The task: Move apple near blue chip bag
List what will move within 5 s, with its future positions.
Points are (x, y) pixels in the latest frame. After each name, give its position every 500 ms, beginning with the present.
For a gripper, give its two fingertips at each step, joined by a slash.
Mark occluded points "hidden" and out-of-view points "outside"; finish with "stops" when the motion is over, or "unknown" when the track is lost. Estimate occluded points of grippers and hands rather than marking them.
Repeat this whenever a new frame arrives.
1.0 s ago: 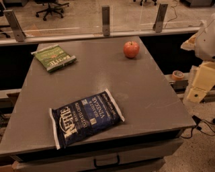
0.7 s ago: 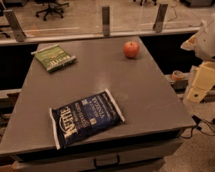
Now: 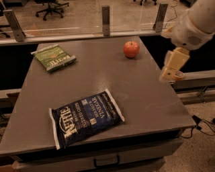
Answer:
red apple: (131, 49) (131, 49) (131, 49) (131, 49) (131, 49) (131, 49) (131, 49) (131, 46) (130, 42) (130, 46) (130, 54)
robot gripper: (163, 81)/(162, 74) (150, 68)/(150, 61) (145, 67)/(145, 59) (133, 64)/(136, 55) (127, 61)/(131, 52) (126, 58)/(129, 49) (127, 54)/(128, 46) (126, 51)/(128, 43) (126, 48)/(127, 40) (126, 51)/(127, 43) (126, 61)/(127, 51)

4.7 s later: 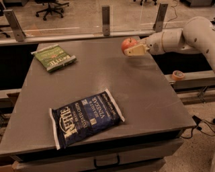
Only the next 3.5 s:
red apple: (130, 47) (130, 58) (129, 70) (128, 79) (125, 83) (120, 88) stops
robot gripper: (126, 52)/(127, 44) (127, 65)/(127, 55) (127, 77)/(127, 66) (128, 87)/(126, 74) (125, 93)/(123, 79) (121, 98)/(118, 83) (126, 102)/(119, 78) (132, 105)/(122, 73)

